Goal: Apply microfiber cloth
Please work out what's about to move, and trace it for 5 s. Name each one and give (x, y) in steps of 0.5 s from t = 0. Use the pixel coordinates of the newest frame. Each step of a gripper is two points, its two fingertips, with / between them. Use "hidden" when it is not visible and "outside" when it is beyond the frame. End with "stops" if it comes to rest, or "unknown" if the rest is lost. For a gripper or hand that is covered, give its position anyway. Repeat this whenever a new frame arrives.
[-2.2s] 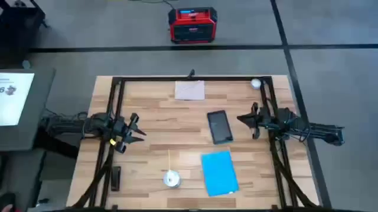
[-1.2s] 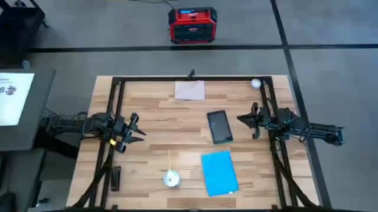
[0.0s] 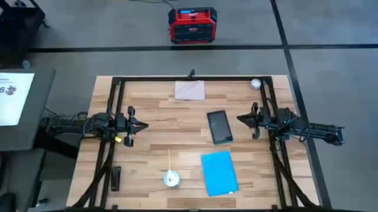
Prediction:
left gripper: (149, 125)/(148, 126) (151, 123)/(151, 124) (154, 124)/(154, 125) (168, 123)/(168, 124) (186, 121)/(186, 123) (198, 121)/(198, 122) (207, 120)/(207, 122) (211, 122)/(211, 124) (213, 125)/(213, 127) stops

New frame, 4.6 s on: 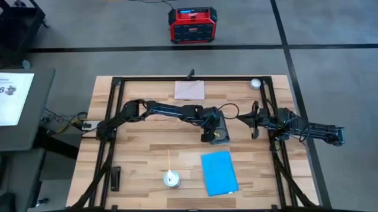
black tablet: (217, 127) (215, 127) (212, 127) (201, 128) (193, 128) stops
left gripper: (216, 128)/(216, 130) (214, 128)/(214, 130) (211, 128)/(210, 130) (196, 125)/(195, 127) (182, 123)/(182, 125) (176, 125)/(175, 126) (175, 126)/(175, 127) (179, 127)/(179, 129) (181, 127)/(181, 128) (172, 118)/(172, 120) (164, 109)/(164, 111)
right gripper: (236, 116)/(236, 118) (237, 116)/(237, 118) (239, 115)/(239, 117) (237, 115)/(237, 117) (235, 115)/(235, 116) (228, 114)/(228, 116) (220, 116)/(220, 117) (211, 119)/(211, 121) (205, 121)/(205, 123) (213, 116)/(213, 118) (220, 111)/(220, 113)

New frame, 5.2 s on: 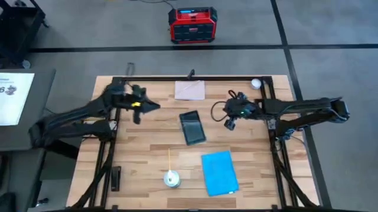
left gripper: (160, 106)/(160, 107) (159, 112)/(159, 113) (160, 114)/(160, 116) (165, 119)/(165, 120) (172, 123)/(172, 125) (179, 128)/(179, 129) (182, 129)/(182, 130) (181, 130)/(181, 131) (181, 132)/(181, 133) (184, 128)/(182, 131) (185, 126)/(182, 131)
right gripper: (223, 109)/(223, 111) (216, 119)/(216, 121) (206, 123)/(206, 125) (204, 124)/(204, 125) (205, 124)/(205, 125) (206, 125)/(207, 126) (205, 126)/(206, 128) (199, 124)/(200, 126) (197, 124)/(198, 127) (198, 125)/(199, 128) (200, 125)/(201, 128)

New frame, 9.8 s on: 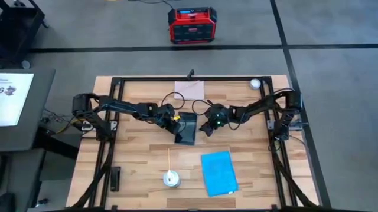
black tablet: (186, 128) (190, 129) (192, 130) (193, 128) (194, 127) (194, 127) (195, 127) (195, 126) (197, 119) (200, 110) (212, 107)
left gripper: (180, 127)/(179, 130) (183, 127)/(181, 131) (185, 127)/(183, 131) (187, 127)/(185, 131) (188, 128)/(187, 131) (188, 128)/(187, 131) (188, 128)/(186, 131) (187, 128)/(186, 131) (186, 127)/(185, 129) (184, 125)/(183, 127) (179, 128)/(179, 129)
right gripper: (199, 128)/(200, 130) (199, 128)/(200, 130) (199, 128)/(200, 130) (198, 127)/(201, 130) (199, 123)/(201, 129) (199, 124)/(201, 129) (199, 124)/(201, 128) (200, 124)/(202, 127) (202, 119)/(203, 122) (204, 112)/(205, 114) (215, 111)/(215, 113)

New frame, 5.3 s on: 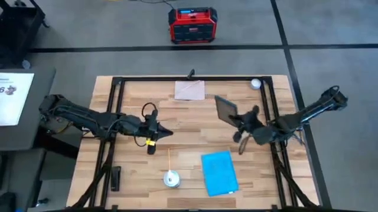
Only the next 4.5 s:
black tablet: (227, 112) (214, 118) (201, 117) (187, 116) (174, 114) (173, 112) (172, 114) stops
left gripper: (173, 132)/(173, 134) (171, 140)/(171, 141) (170, 148)/(170, 151) (169, 157)/(169, 160) (168, 166)/(168, 169) (172, 165)/(170, 169) stops
right gripper: (229, 116)/(229, 118) (216, 122)/(216, 124) (203, 121)/(203, 122) (190, 119)/(191, 121) (177, 117)/(178, 119) (176, 115)/(177, 117) stops

